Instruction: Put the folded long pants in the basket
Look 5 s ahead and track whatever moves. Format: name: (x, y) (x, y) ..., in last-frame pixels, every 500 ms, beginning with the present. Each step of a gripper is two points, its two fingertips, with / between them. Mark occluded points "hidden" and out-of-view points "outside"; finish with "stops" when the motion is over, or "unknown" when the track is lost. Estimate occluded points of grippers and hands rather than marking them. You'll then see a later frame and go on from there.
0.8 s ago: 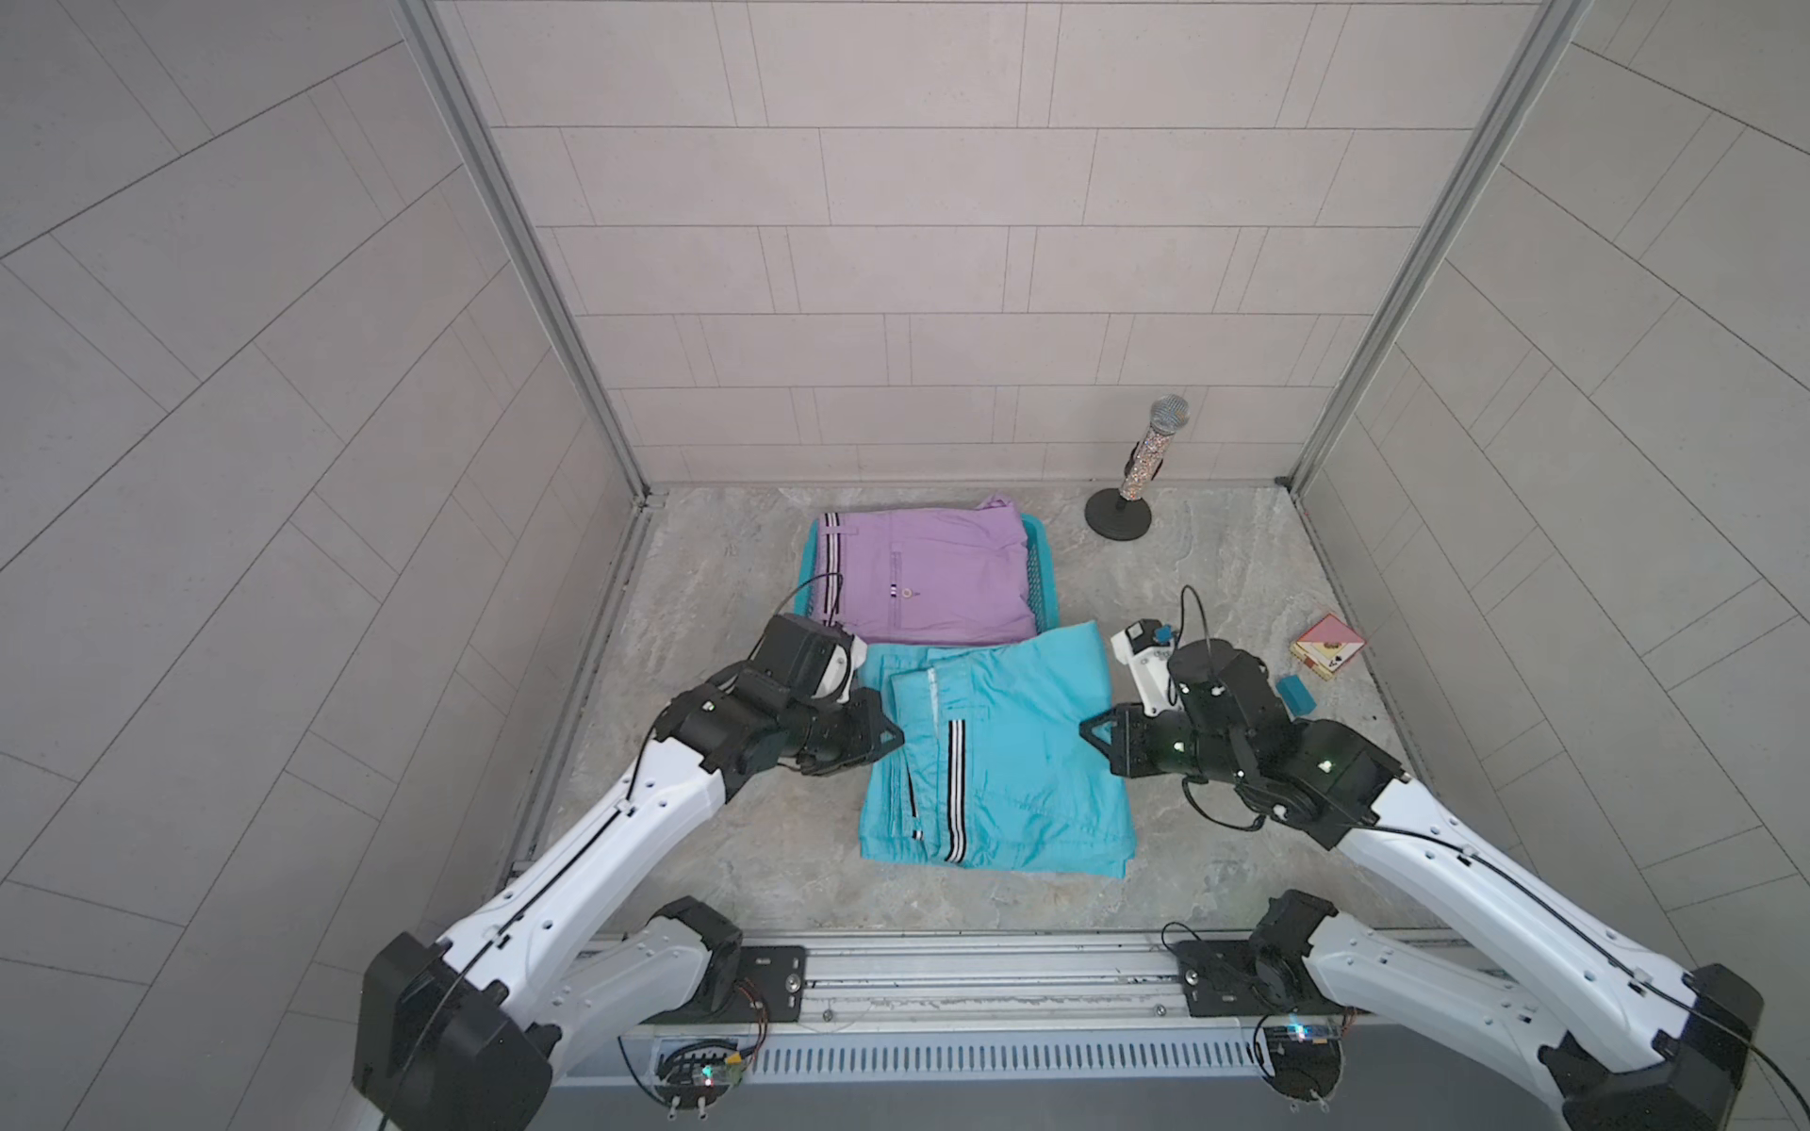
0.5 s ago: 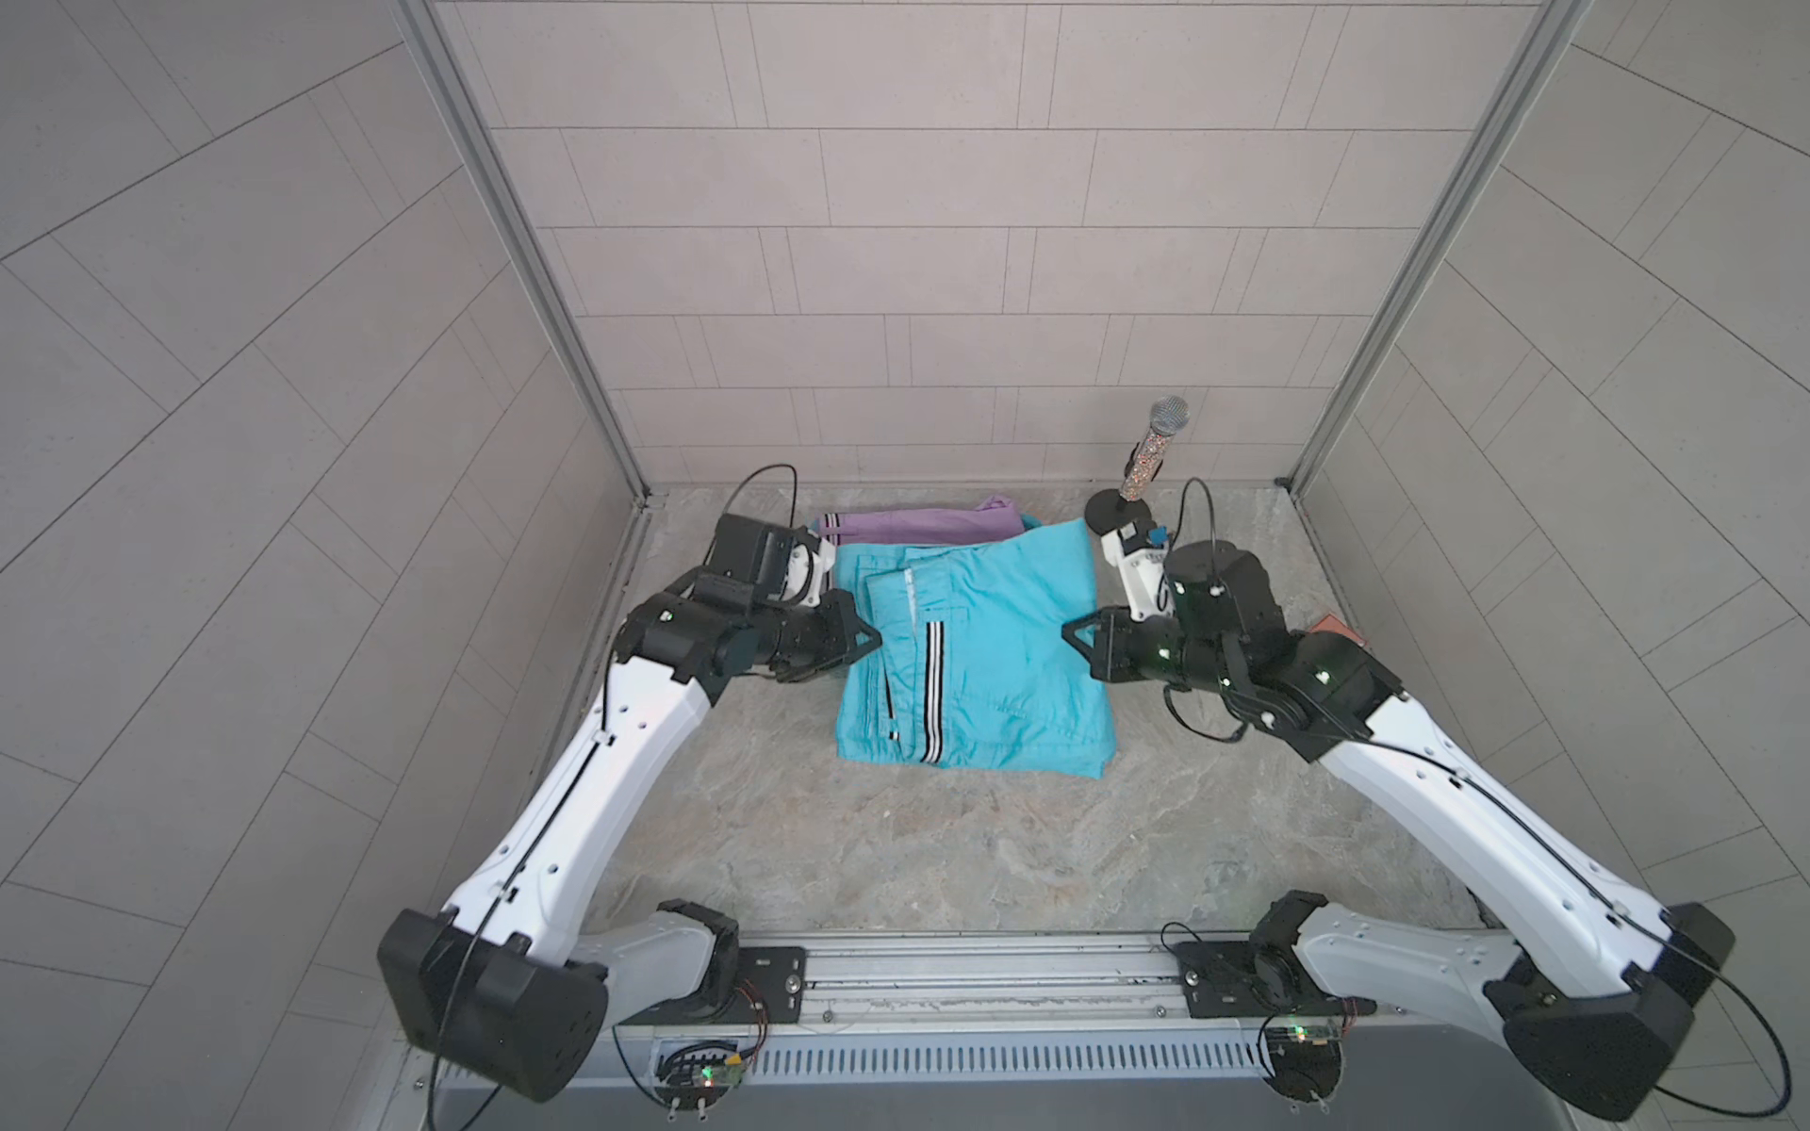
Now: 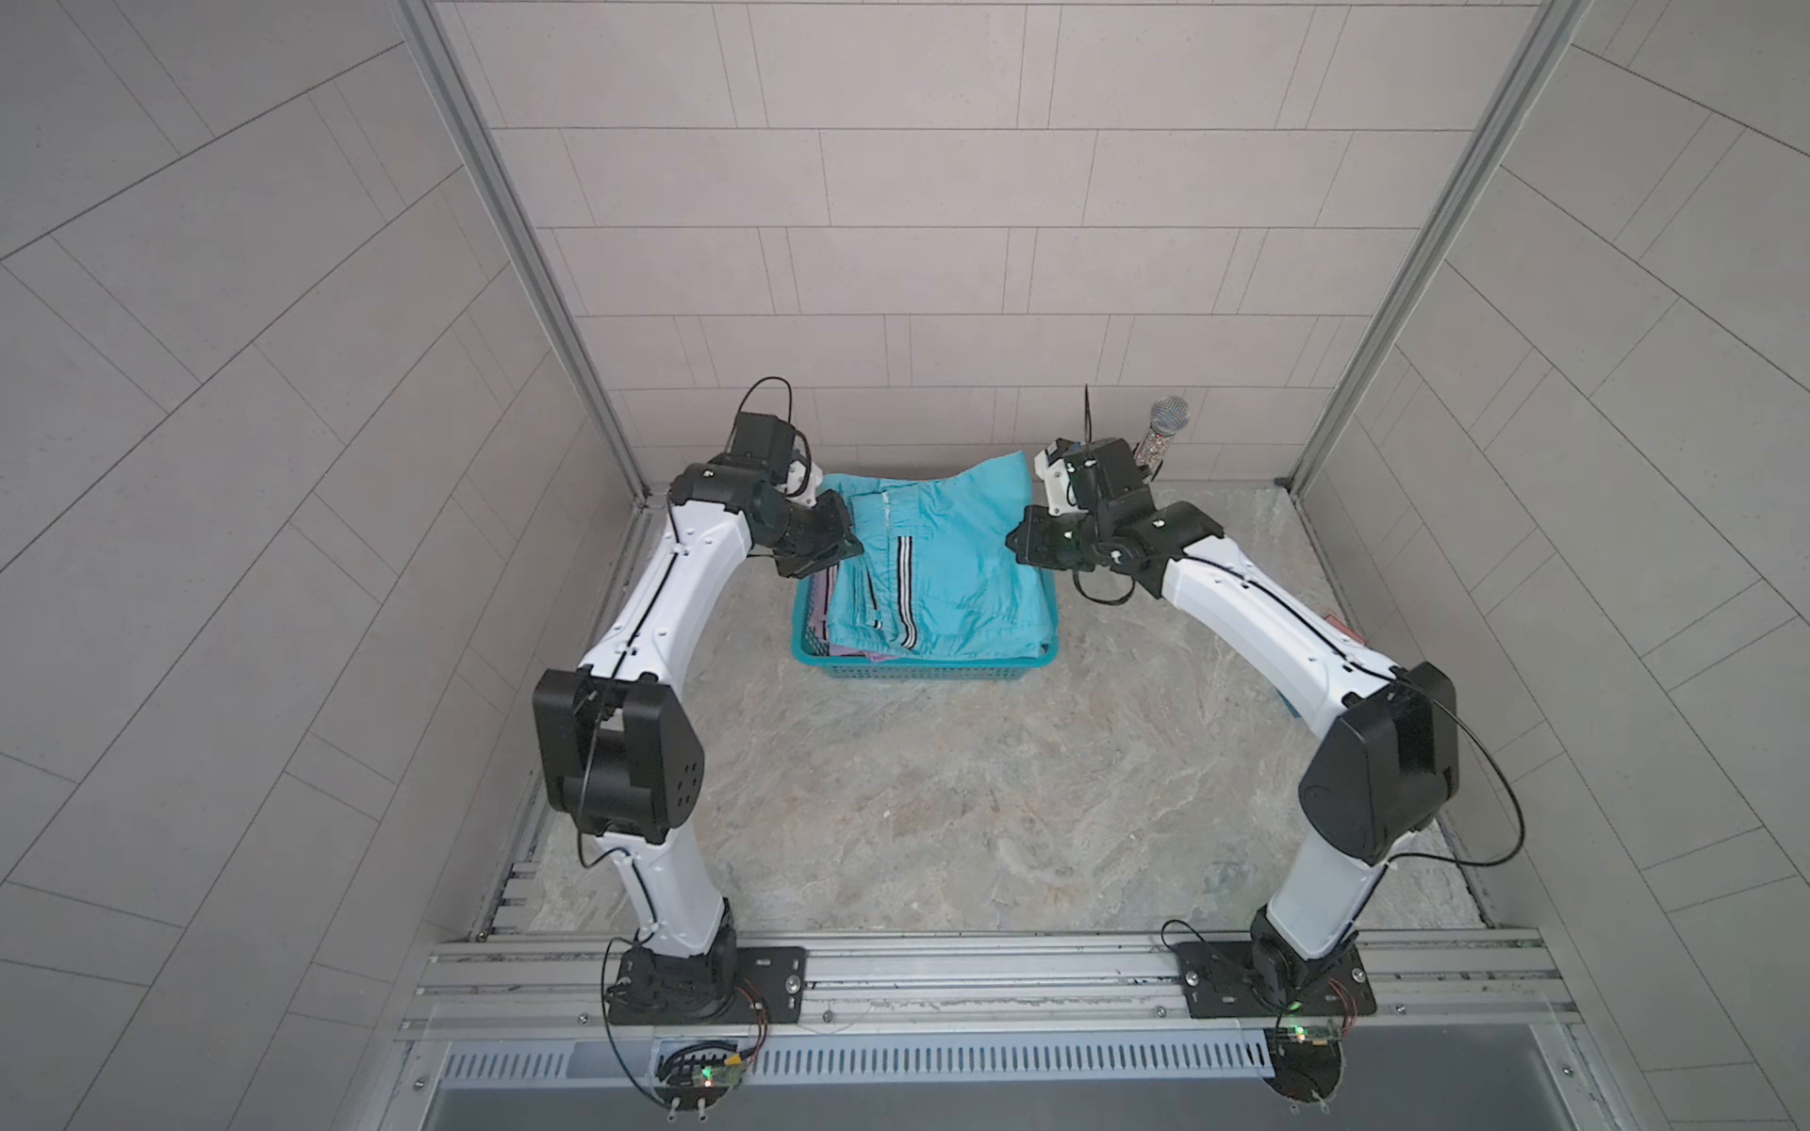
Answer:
left gripper: (863, 546)/(857, 557) (860, 580)/(851, 591) (870, 604)/(860, 618) (879, 628)/(868, 645) (871, 597)/(854, 619) (894, 503)/(868, 526) (894, 523)/(877, 540) (795, 489)/(813, 514) (649, 669)/(746, 613) (642, 648)/(731, 597) (659, 670)/(758, 636)
right gripper: (1004, 540)/(1013, 551) (998, 574)/(1004, 585) (995, 606)/(1004, 618) (993, 639)/(1004, 650) (998, 619)/(1010, 633) (973, 526)/(981, 543) (990, 548)/(999, 560) (1101, 541)/(1120, 586) (1181, 623)/(1283, 652) (1192, 647)/(1294, 674) (1185, 628)/(1287, 647)

